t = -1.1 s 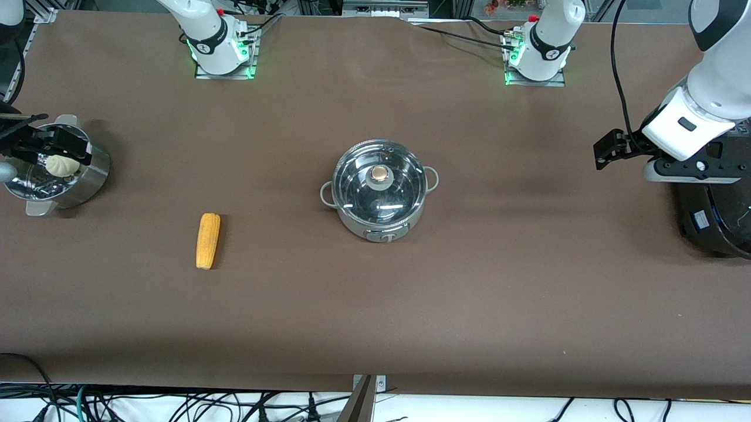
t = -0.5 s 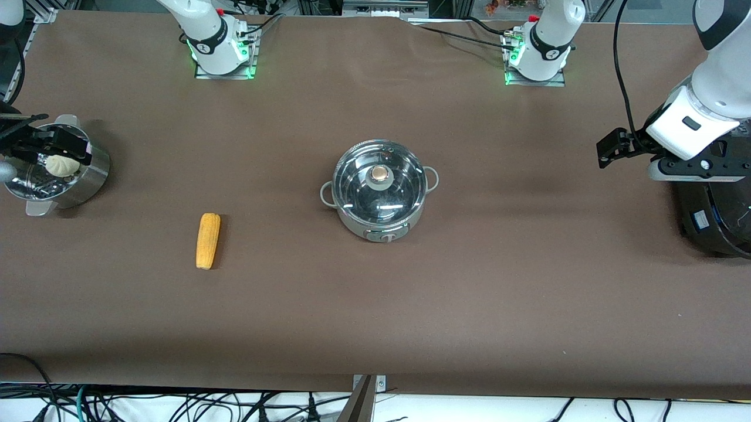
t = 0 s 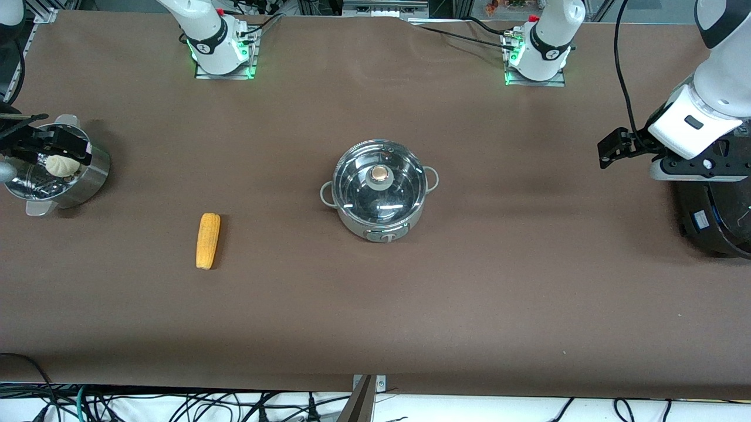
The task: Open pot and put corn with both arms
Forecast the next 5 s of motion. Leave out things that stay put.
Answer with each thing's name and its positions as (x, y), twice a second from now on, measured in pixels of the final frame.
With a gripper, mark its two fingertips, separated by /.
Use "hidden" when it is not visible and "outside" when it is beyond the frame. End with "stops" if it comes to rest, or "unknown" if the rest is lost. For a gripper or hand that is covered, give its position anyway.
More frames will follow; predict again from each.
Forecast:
yellow corn cob: (208, 240) (208, 240) (208, 240) (208, 240) (208, 240) (208, 240) (210, 240) (214, 238) (297, 196) (352, 180) (370, 196)
glass pot lid with knob: (379, 182) (379, 182) (379, 182) (379, 182) (379, 182) (386, 183) (399, 186) (414, 189) (517, 209) (566, 224) (547, 232)
robot's left gripper: (602, 164)/(651, 165) (599, 164)/(648, 165) (592, 163)/(641, 165) (470, 148)/(513, 154) (376, 173)/(414, 179) (364, 174)/(398, 182) (369, 175)/(387, 181) (403, 177)/(423, 181) (536, 185)/(559, 192) (556, 225)/(573, 233) (550, 219)/(582, 233)
robot's right gripper: (38, 160)/(87, 161) (38, 160)/(87, 161) (40, 162)/(89, 163) (119, 216)/(156, 216) (171, 232)/(202, 232) (185, 237)/(215, 236) (190, 239)/(216, 238) (206, 236)/(220, 236) (268, 196)/(280, 196) (361, 168)/(373, 168) (368, 191)/(379, 192)

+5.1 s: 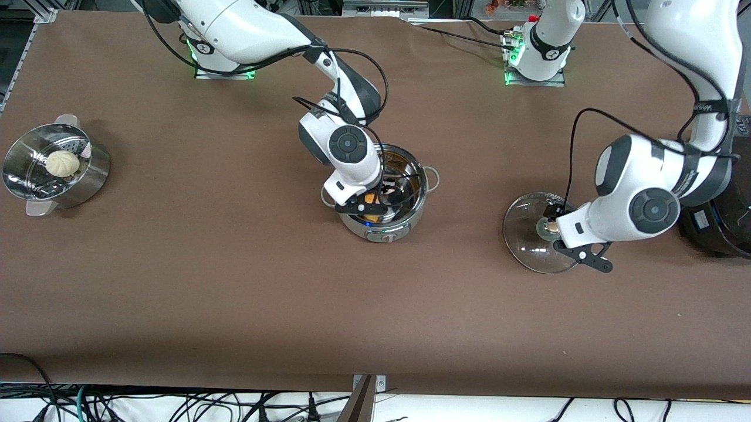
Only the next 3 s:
robot's left gripper: (552, 218)/(585, 233) (600, 213)/(647, 220) (636, 168)/(683, 167) (618, 151)/(665, 151) stops
robot's right gripper: (368, 193)/(378, 193) (361, 196)/(381, 197) (354, 192)/(387, 192) (271, 206)/(310, 207) (179, 232)/(218, 241) (104, 237)/(145, 246) (26, 186)/(72, 199)

